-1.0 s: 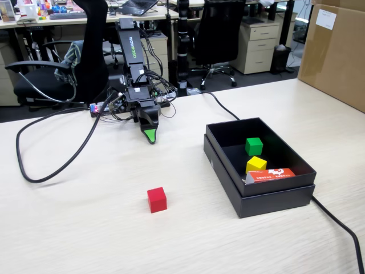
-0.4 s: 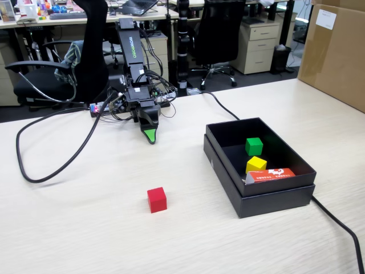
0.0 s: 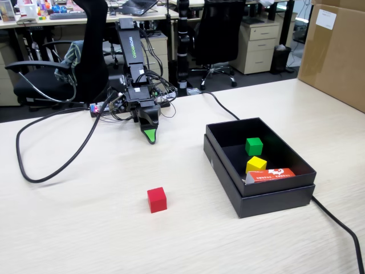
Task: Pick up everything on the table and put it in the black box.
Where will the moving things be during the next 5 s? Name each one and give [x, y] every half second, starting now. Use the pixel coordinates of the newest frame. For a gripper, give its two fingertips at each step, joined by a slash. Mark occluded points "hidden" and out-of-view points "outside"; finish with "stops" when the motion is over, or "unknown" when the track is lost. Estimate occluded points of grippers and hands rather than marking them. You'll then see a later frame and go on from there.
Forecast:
red cube: [157, 200] [157, 200] [157, 200] [157, 200] [157, 200] [157, 200] [157, 200] [167, 192] [192, 173] [217, 154] [232, 145]
black robot gripper: [153, 143]/[154, 127] [153, 143]/[154, 127] [151, 142]/[152, 128] [146, 137]/[146, 134] [147, 142]/[147, 144] [153, 180]/[154, 188] [157, 195]/[159, 206] [167, 192]/[172, 204] [190, 173]/[198, 184] [214, 155]/[225, 163] [227, 135]/[243, 140]

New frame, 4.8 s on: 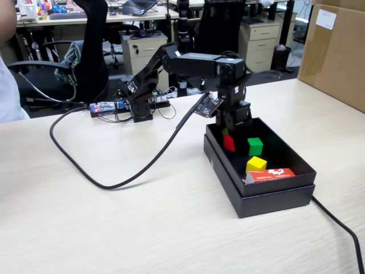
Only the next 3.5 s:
red cube: [232, 143] [232, 149] [233, 152] stops
black robot gripper: [228, 143]/[241, 151] [225, 124]/[244, 124] [209, 106]/[227, 96] [172, 117]/[177, 102] [159, 134]/[160, 117] [155, 143]/[156, 127] stops

